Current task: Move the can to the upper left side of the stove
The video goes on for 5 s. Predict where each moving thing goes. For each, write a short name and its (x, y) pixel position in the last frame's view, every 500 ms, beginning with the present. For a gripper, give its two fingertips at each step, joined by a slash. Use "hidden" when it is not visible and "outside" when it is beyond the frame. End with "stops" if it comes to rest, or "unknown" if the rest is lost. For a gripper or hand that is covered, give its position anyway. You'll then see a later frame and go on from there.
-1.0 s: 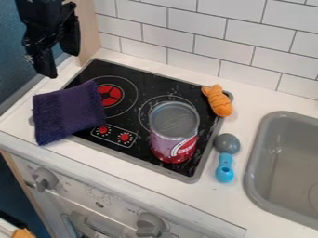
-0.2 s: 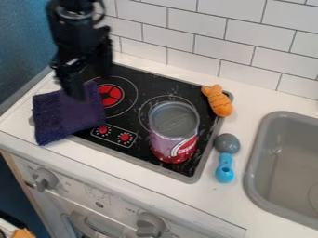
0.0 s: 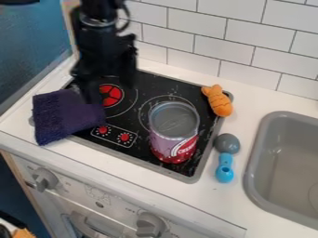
red and purple can: (174, 132) (174, 132) (174, 132) (174, 132) (170, 123) (165, 112) (159, 99) (137, 84) (110, 73) (100, 69) (96, 67)
black robot gripper: (94, 103)/(129, 86) (145, 141)/(188, 124) (166, 177)/(212, 165) (160, 181)/(206, 175) (157, 168)/(201, 160) (155, 151)/(196, 138) (152, 125)/(187, 114) (134, 107)/(164, 96) (111, 93)/(139, 81) (102, 83)/(127, 71) (100, 78)/(126, 64)

